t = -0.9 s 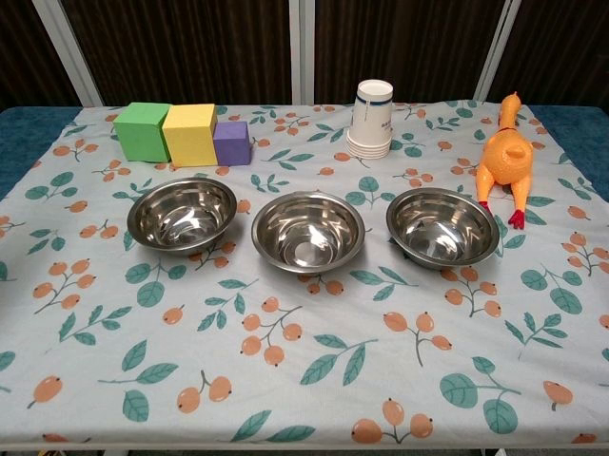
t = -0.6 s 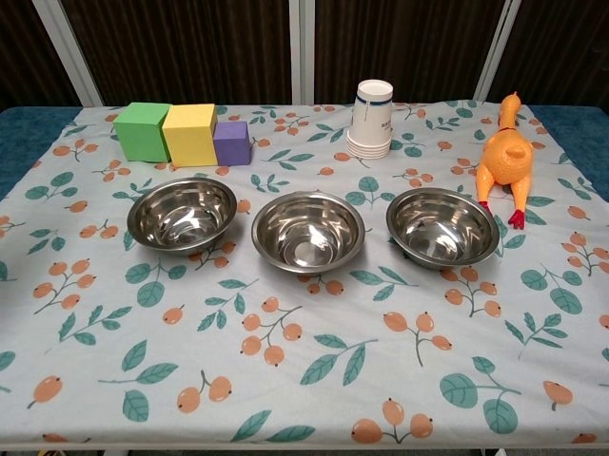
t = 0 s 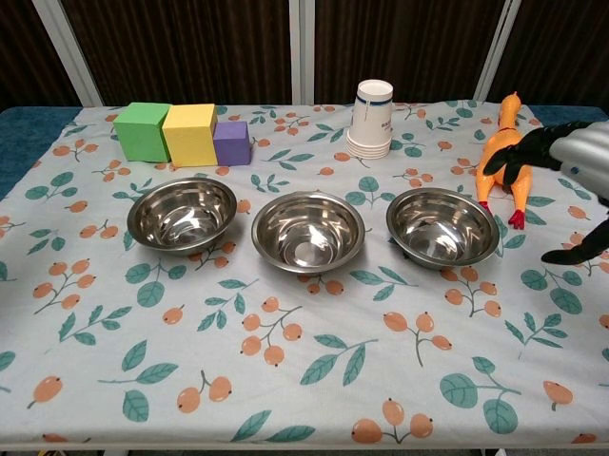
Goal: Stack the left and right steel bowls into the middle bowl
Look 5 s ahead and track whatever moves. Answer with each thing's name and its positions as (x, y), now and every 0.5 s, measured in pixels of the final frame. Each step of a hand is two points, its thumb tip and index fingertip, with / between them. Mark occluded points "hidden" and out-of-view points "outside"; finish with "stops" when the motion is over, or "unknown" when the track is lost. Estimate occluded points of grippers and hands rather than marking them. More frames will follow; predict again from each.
steel bowl: (442, 228) (442, 228) (441, 228) (433, 225) (414, 197) (340, 176) (311, 230) (307, 232) stops
left robot hand: outside outside outside outside outside outside outside (0, 261)/(36, 185) (18, 281)/(84, 211) (67, 289)/(149, 228) (113, 280)/(182, 233)
right robot hand: (542, 258)/(485, 172) (480, 281)/(431, 221) (442, 271)/(424, 248) (442, 271)/(441, 256) (423, 245)/(423, 234) (361, 224)/(353, 207) (367, 242)/(335, 205) (422, 152)/(388, 86) (485, 93)/(461, 15) (527, 75)/(512, 0) (545, 77)/(532, 0)

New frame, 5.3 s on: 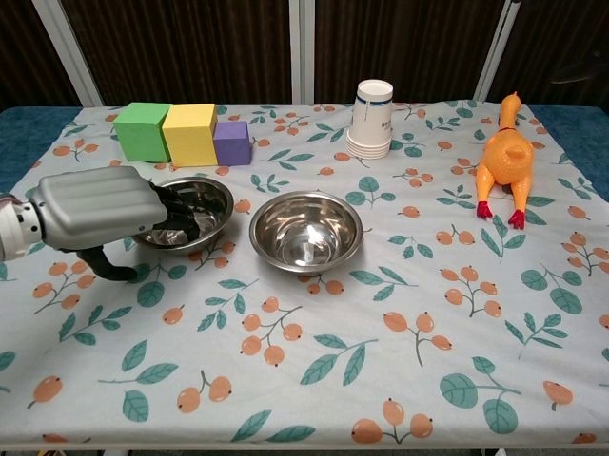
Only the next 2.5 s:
steel bowl: (179, 216) (182, 215) (193, 208) (206, 193) (269, 191) (304, 218)
left robot hand: (135, 275)/(194, 237) (160, 253)/(175, 241) (166, 250)/(168, 242) (183, 236)/(180, 227) (237, 233)/(242, 222) (239, 226)/(276, 202)
right robot hand: (553, 82)/(540, 0) (559, 94)/(549, 0) (566, 101)/(556, 0) (572, 93)/(563, 0) outside outside

